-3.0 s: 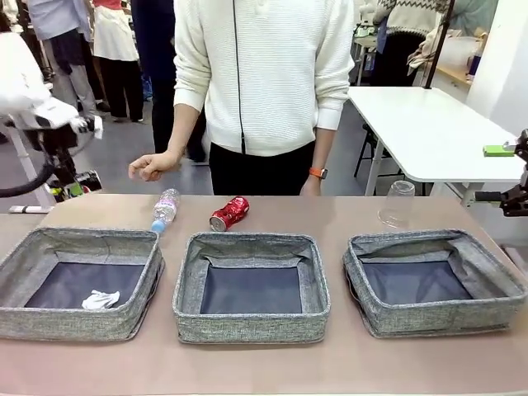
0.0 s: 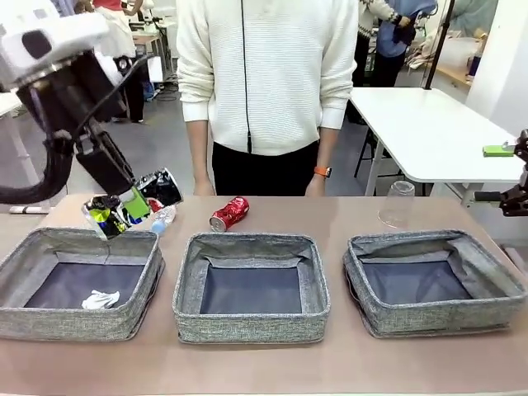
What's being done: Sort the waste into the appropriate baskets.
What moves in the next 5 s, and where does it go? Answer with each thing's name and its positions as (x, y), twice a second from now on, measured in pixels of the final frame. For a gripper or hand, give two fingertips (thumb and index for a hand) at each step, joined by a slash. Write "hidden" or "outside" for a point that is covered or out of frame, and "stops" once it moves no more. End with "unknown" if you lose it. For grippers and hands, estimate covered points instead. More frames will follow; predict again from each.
crushed black can: (132, 204) (154, 179) (171, 159) (170, 159) (174, 140) (193, 77) (223, 57) stops
hand on the right: (307, 202)/(313, 211) (306, 203)/(312, 212) (305, 203)/(312, 212) (305, 203)/(311, 212) (305, 204)/(312, 213) (305, 204)/(312, 213) (305, 204)/(312, 213) (305, 204)/(312, 213) (305, 205)/(312, 214) (291, 177)/(285, 183) (331, 185)/(353, 200)
robot's left gripper: (139, 212)/(139, 203) (172, 175)/(165, 169) (172, 175)/(165, 169) (185, 169)/(174, 165) (188, 150)/(169, 145) (212, 87)/(188, 85) (242, 67)/(217, 67) stops

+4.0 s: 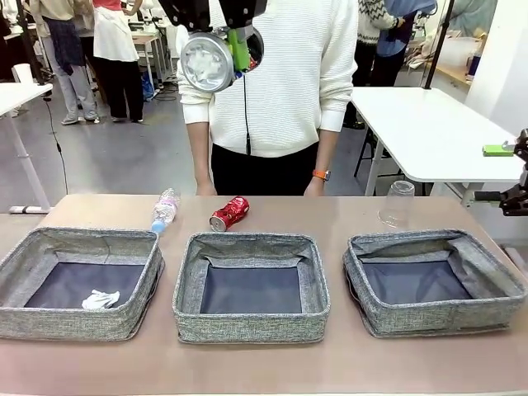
crushed black can: (221, 59) (221, 59) (221, 59) (221, 59) (265, 114) (316, 164) (354, 187) (392, 210) (429, 252) (440, 274) (430, 273)
hand on the left: (214, 205)/(205, 215) (214, 205)/(205, 215) (211, 203)/(204, 213) (210, 202)/(203, 212) (210, 202)/(203, 212) (211, 202)/(203, 212) (211, 202)/(203, 212) (211, 202)/(204, 212) (211, 202)/(203, 212) (208, 202)/(200, 212) (198, 204)/(191, 213)
hand on the right: (305, 205)/(312, 214) (291, 177)/(285, 183) (331, 185)/(353, 200) (350, 188)/(384, 206) (351, 189)/(387, 207) (352, 190)/(388, 208) (353, 189)/(389, 208) (355, 188)/(390, 207) (355, 188)/(389, 207) (339, 188)/(366, 205) (296, 195)/(303, 204)
robot's left gripper: (240, 68)/(216, 68) (240, 68)/(216, 68) (240, 68)/(216, 68) (240, 68)/(216, 68) (265, 94)/(243, 94) (379, 228)/(359, 223) (432, 249)/(416, 239) (426, 221)/(409, 211) (435, 221)/(405, 204) (412, 206)/(374, 185) (281, 123)/(249, 118)
robot's right gripper: (475, 195)/(484, 152) (475, 195)/(484, 152) (475, 195)/(484, 152) (475, 195)/(484, 152) (495, 208)/(503, 164) outside outside outside outside outside outside

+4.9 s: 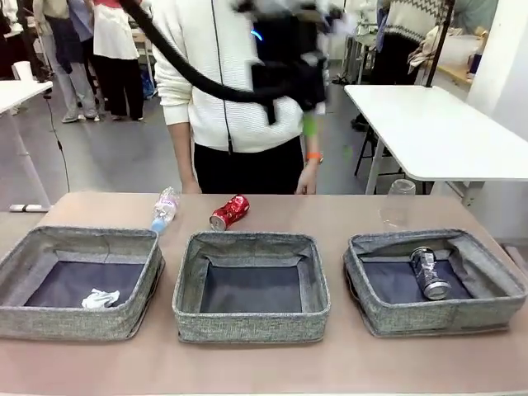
hand on the left: (200, 203)/(193, 213) (190, 206)/(182, 215) (189, 206)/(181, 215) (193, 206)/(185, 215) (203, 205)/(195, 214) (207, 202)/(199, 211) (206, 178)/(201, 188) (200, 159)/(180, 177) (201, 159)/(179, 177) (204, 159)/(182, 177) (205, 159)/(183, 177)
hand on the right: (297, 194)/(304, 204) (293, 198)/(299, 207) (291, 200)/(298, 210) (293, 202)/(300, 211) (298, 203)/(304, 213) (301, 204)/(307, 214) (302, 205)/(309, 214) (302, 204)/(309, 214) (304, 204)/(311, 213) stops
robot's left gripper: (313, 141)/(280, 131) (118, 80)/(106, 108) outside/(19, 164) outside/(23, 171) outside/(23, 168) outside/(23, 169) outside/(23, 169) outside/(23, 169) (13, 123)/(32, 168) (161, 160)/(131, 174) (160, 174)/(126, 173)
robot's right gripper: outside (451, 202)/(453, 158) (443, 172)/(449, 119) (449, 165)/(457, 111) stops

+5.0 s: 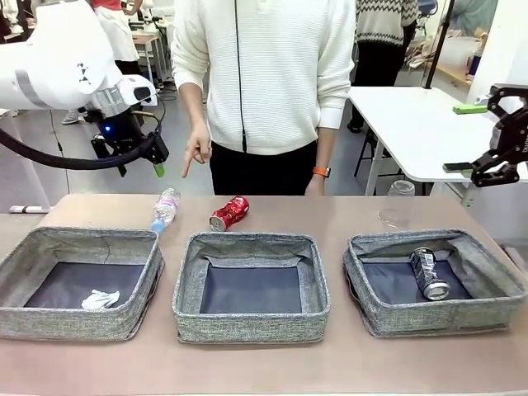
clear plastic bottle with blue cap: (165, 210) (165, 210) (165, 210) (165, 210) (163, 210) (161, 210) (158, 209) (140, 180) (89, 192) (94, 194) (162, 152)
hand on the left: (205, 159)/(183, 177) (205, 159)/(185, 178) (206, 160)/(185, 180) (208, 161)/(188, 181) (209, 162)/(189, 181) (209, 162)/(189, 181) (207, 163)/(186, 182) (202, 181)/(200, 190) (194, 200)/(188, 209) (188, 204)/(181, 213) (192, 205)/(184, 214)
hand on the right: (306, 202)/(313, 211) (307, 202)/(314, 211) (307, 202)/(314, 211) (308, 202)/(314, 211) (308, 202)/(314, 211) (307, 202)/(314, 211) (306, 202)/(313, 211) (301, 202)/(308, 211) (285, 201)/(291, 210) stops
robot's left gripper: (160, 174)/(126, 173) (169, 185)/(136, 185) (174, 199)/(143, 200) (179, 209)/(149, 210) (175, 211)/(150, 212) (170, 215)/(153, 215) (166, 215)/(154, 216) (158, 192)/(145, 194) (105, 201)/(88, 199) (112, 198)/(95, 197) (177, 162)/(155, 162)

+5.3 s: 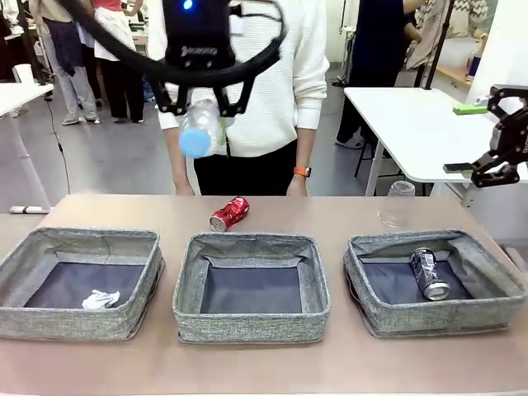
clear plastic bottle with blue cap: (202, 126) (216, 83) (226, 36) (245, 27) (242, 32) (242, 38) stops
hand on the left: (194, 205)/(186, 215) (218, 206)/(210, 215) (217, 207)/(209, 216) (220, 205)/(212, 215) (218, 205)/(210, 215) (217, 205)/(209, 215) (216, 205)/(208, 215) (217, 205)/(209, 215) (227, 188)/(223, 198) (243, 164)/(244, 177) (250, 170)/(243, 188)
hand on the right: (288, 202)/(295, 211) (304, 205)/(311, 214) (307, 206)/(314, 215) stops
robot's left gripper: (217, 145)/(194, 144) (237, 109)/(212, 110) (250, 62)/(224, 68) (267, 51)/(241, 58) (265, 55)/(239, 61) (258, 63)/(234, 66) stops

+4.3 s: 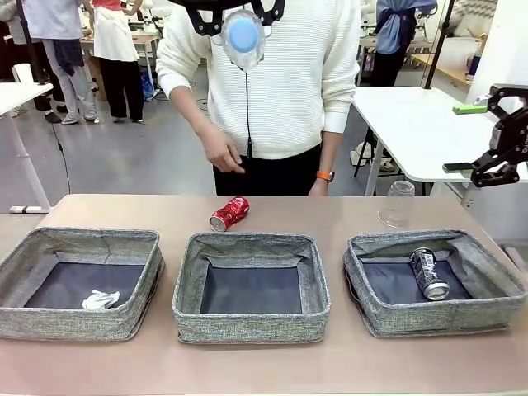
clear plastic bottle with blue cap: (243, 40) (243, 40) (243, 40) (249, 63) (244, 189) (243, 250) (244, 266) (245, 282) stops
hand on the left: (240, 162)/(244, 172) (247, 168)/(243, 183) (254, 173)/(242, 194) (257, 176)/(243, 199) outside outside outside outside (210, 200)/(203, 210) (189, 202)/(181, 211) (193, 205)/(185, 214)
hand on the right: (309, 205)/(316, 215) (309, 205)/(316, 215) (309, 205)/(315, 215) (309, 205)/(315, 215) (307, 205)/(313, 215) (306, 205)/(312, 214) (305, 205)/(312, 214) (304, 205)/(311, 214) (292, 203)/(299, 212) (280, 199)/(287, 208) (277, 201)/(284, 210)
robot's left gripper: (261, 64)/(237, 68) (261, 64)/(237, 68) (261, 64)/(237, 68) (264, 85)/(242, 87) (268, 199)/(251, 202) (252, 234)/(226, 237) (258, 231)/(214, 235) (259, 229)/(213, 233) (263, 193)/(216, 204) (132, 109)/(102, 142) (69, 113)/(57, 160)

